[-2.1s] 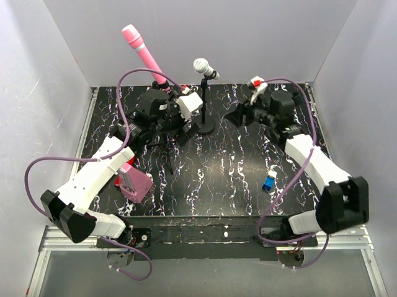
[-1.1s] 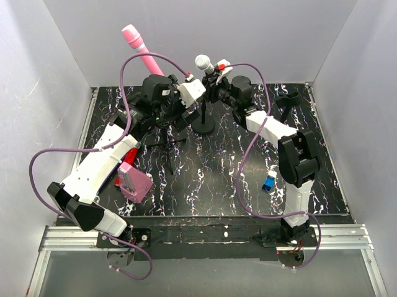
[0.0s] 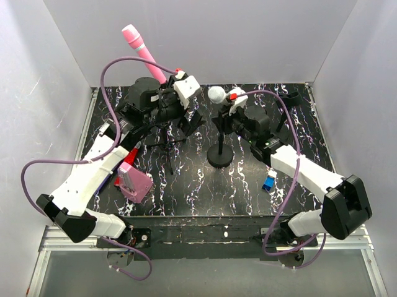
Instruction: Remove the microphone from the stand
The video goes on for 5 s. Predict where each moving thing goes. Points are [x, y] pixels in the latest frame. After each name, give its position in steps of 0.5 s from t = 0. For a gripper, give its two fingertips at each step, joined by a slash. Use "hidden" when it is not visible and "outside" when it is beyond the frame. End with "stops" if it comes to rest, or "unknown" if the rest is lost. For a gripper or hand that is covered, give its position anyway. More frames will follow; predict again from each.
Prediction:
white microphone: [222, 98] [225, 102] [225, 100] [223, 99] [221, 98] [220, 98] [221, 96] [243, 73] [277, 36] [251, 56] [241, 64]
robot's left gripper: [191, 98]/[206, 121] [219, 98]/[232, 118] [224, 94]/[230, 105] [226, 95]/[229, 106] [226, 95]/[229, 106] [201, 98]/[213, 119] [214, 107]/[223, 119] [224, 110]/[227, 114] [223, 110]/[229, 118] [226, 76]/[239, 94] [240, 75]/[249, 85]
robot's right gripper: [212, 118]/[218, 115] [212, 123]/[219, 119] [229, 137]/[242, 126] [228, 118]/[235, 102] [221, 106]/[224, 97] [216, 106]/[220, 97] [219, 103]/[224, 94] [225, 95]/[231, 88] [271, 33]/[281, 28] [242, 53]/[248, 48] [236, 61]/[240, 55]

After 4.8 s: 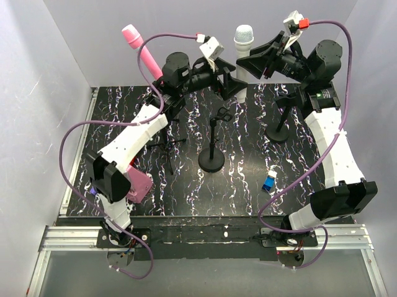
white microphone: [243, 62] [238, 67] [219, 57] [174, 71] [124, 121] hidden hidden hidden [102, 150] stops
robot's left gripper: [236, 68]/[248, 83] [244, 69]/[249, 77] [227, 64]/[234, 69] [152, 45]/[160, 53] [95, 128]/[102, 132] [98, 147]/[104, 149] [98, 151]/[112, 156] [97, 151]/[112, 156] [91, 134]/[110, 140] [155, 68]/[172, 89] [221, 110]/[231, 127]
robot's right gripper: [238, 59]/[242, 53] [233, 64]/[237, 59] [233, 73]/[242, 58] [239, 100]/[249, 88] [239, 103]/[249, 92] [242, 113]/[252, 102] [243, 119]/[254, 107] [243, 119]/[253, 108] [242, 122]/[253, 111] [236, 137]/[243, 128] [233, 142]/[239, 136]

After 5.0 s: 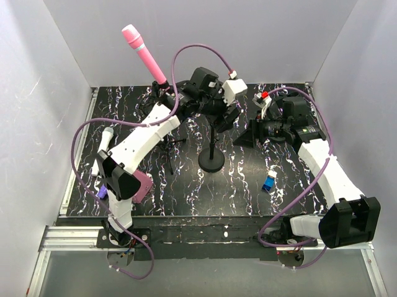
black round-base microphone stand: [213, 142] [213, 144] [204, 153] [208, 155] [208, 157] [210, 157] [215, 163] [209, 155] stops
robot's left gripper: [221, 110]/[232, 127] [216, 118]/[219, 123] [206, 124]/[207, 132] [209, 135]/[208, 143] [209, 135]/[208, 143] [208, 135]/[207, 144] [205, 130]/[207, 139] [205, 124]/[207, 133] [206, 125]/[208, 134] stops
robot's right gripper: [233, 142]/[239, 136] [230, 141]/[235, 138] [219, 144]/[222, 145] [207, 145]/[209, 148] [208, 146]/[210, 148] [210, 149]/[210, 149] [217, 159]/[217, 158] [225, 151]/[226, 137] [216, 151]/[220, 147] [208, 145]/[211, 146] [209, 147]/[210, 148]

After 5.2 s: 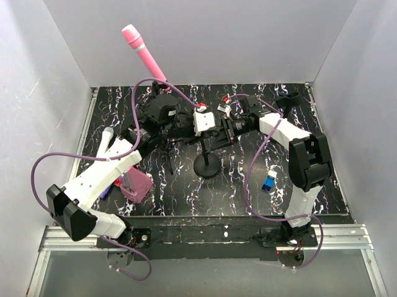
black round-base microphone stand: [207, 155] [207, 155] [207, 154] [207, 154] [207, 154] [207, 152] [207, 151] [206, 149] stops
robot's left gripper: [209, 126]/[210, 134] [207, 125]/[209, 134] [206, 124]/[208, 132] [206, 124]/[208, 132] [206, 123]/[208, 132] [209, 121]/[211, 128] [209, 121]/[211, 127] stops
robot's right gripper: [210, 148]/[211, 148] [210, 152]/[210, 152] [211, 150]/[216, 142] [209, 151]/[211, 146] [209, 151]/[209, 151] [211, 152]/[211, 152] [218, 152]/[220, 136] [213, 154]/[217, 149] [210, 151]/[212, 151] [213, 153]/[213, 153] [215, 152]/[219, 148]

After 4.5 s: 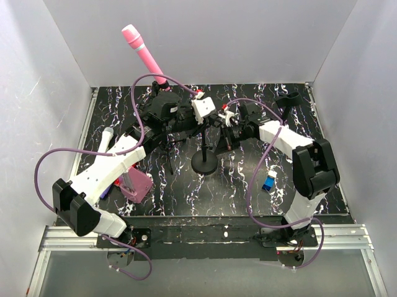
robot's left gripper: [208, 119]/[210, 125] [208, 119]/[210, 125] [208, 119]/[210, 125] [208, 119]/[210, 124] [209, 127]/[212, 133] [209, 121]/[209, 122] [210, 120]/[210, 121] [204, 118]/[210, 131] [200, 115]/[209, 135] [210, 113]/[217, 133] [193, 104]/[205, 125]
robot's right gripper: [214, 153]/[214, 153] [215, 151]/[218, 147] [211, 144]/[213, 140] [209, 144]/[209, 144] [213, 148]/[213, 148] [210, 139]/[210, 139] [218, 159]/[217, 151] [224, 162]/[225, 151] [225, 162]/[229, 150] [223, 138]/[229, 129] [201, 146]/[211, 135]

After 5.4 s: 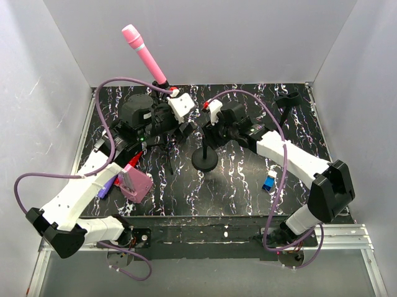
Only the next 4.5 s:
black round-base microphone stand: [205, 150] [212, 135] [235, 108] stops
pink microphone: [145, 56] [145, 56] [145, 56] [145, 56] [146, 56] [148, 55] [151, 53] [154, 50] [159, 49] [170, 46]
black tripod microphone stand: [161, 113] [161, 113] [161, 113] [161, 113] [161, 113] [161, 113] [162, 112] [165, 110] [173, 107] [180, 103]
robot's left gripper: [185, 105]/[198, 125] [185, 105]/[198, 125] [167, 107]/[183, 125] [125, 71]/[152, 78] [148, 62]/[166, 61] [157, 61]/[163, 59] [161, 60]/[167, 57] [163, 59]/[170, 56] [167, 57]/[173, 54] [180, 52]/[186, 50]
robot's right gripper: [205, 142]/[214, 135] [215, 126]/[221, 121] [235, 99]/[241, 96] [232, 94]/[244, 88] [233, 90]/[245, 84] [196, 98]/[205, 89] [167, 85]/[176, 75] [167, 84]/[172, 79] [171, 81]/[175, 76] [182, 76]/[186, 71]

